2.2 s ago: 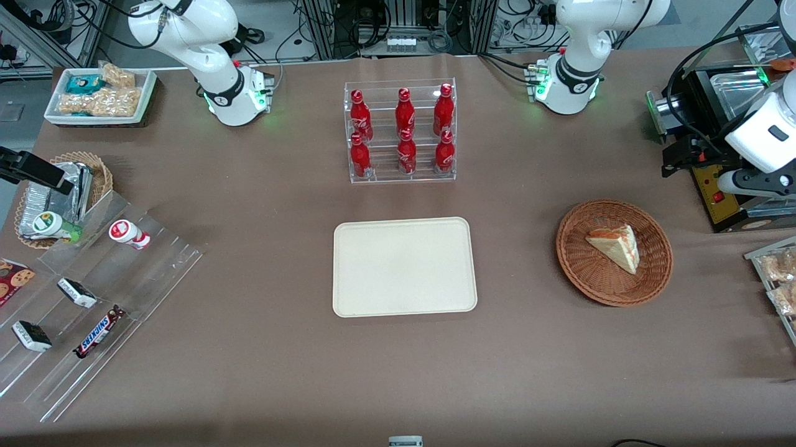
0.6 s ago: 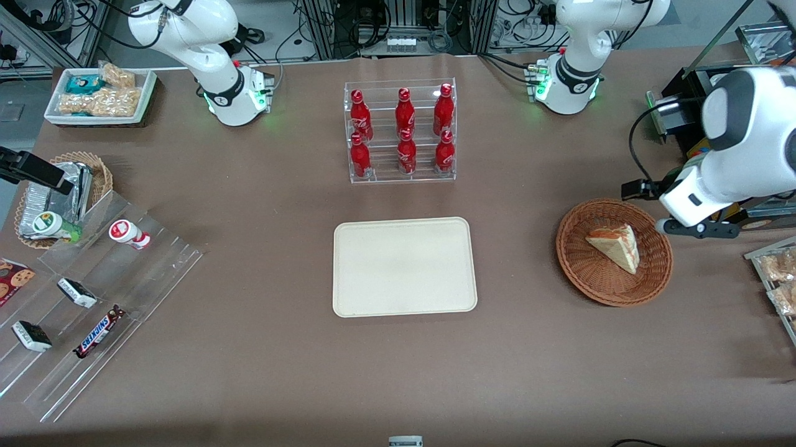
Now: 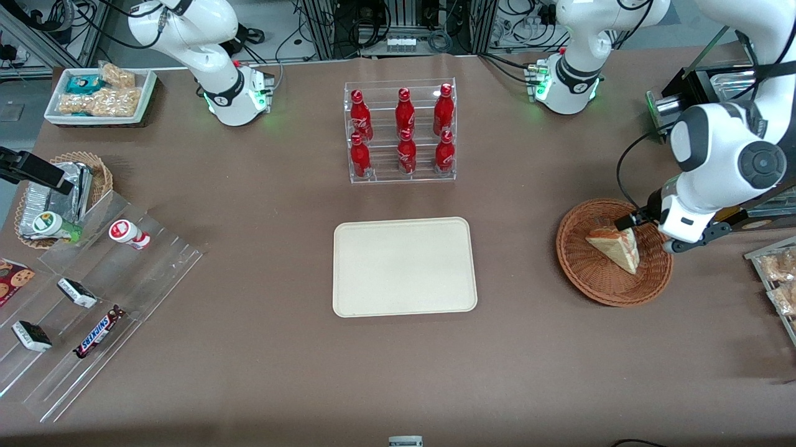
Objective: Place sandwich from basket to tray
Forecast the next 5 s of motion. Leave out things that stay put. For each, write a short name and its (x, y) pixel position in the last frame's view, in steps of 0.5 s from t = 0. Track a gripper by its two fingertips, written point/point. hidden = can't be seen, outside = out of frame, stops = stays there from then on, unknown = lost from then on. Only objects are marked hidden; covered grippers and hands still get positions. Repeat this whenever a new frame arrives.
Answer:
triangular sandwich: (617, 246) (617, 246) (617, 246) (615, 252) (522, 251) (478, 254) (440, 258) (404, 261) stops
gripper: (619, 226)/(651, 213) (617, 250)/(636, 224) (613, 250)/(621, 230) (617, 251)/(621, 241) (522, 241)/(526, 237) (427, 238)/(432, 236) (402, 239)/(407, 238) (403, 247)/(408, 246) (392, 251)/(416, 247) (404, 244)/(441, 236) (468, 246)/(508, 235)

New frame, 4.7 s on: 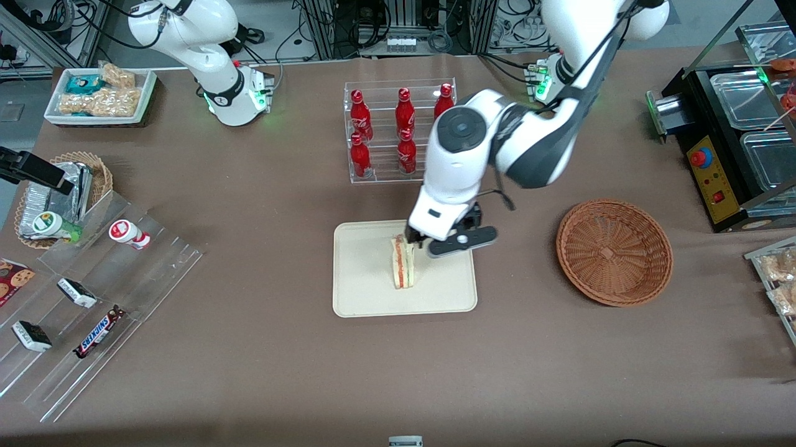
gripper: (421, 245)/(460, 235) (496, 250)/(537, 239) (574, 233)/(618, 225) (620, 211)/(666, 203) (658, 198)/(704, 191) (662, 194)/(708, 187) (658, 193)/(705, 187) (641, 191)/(688, 187) (636, 188)/(683, 185) (647, 189)/(694, 185) (654, 188)/(704, 184)

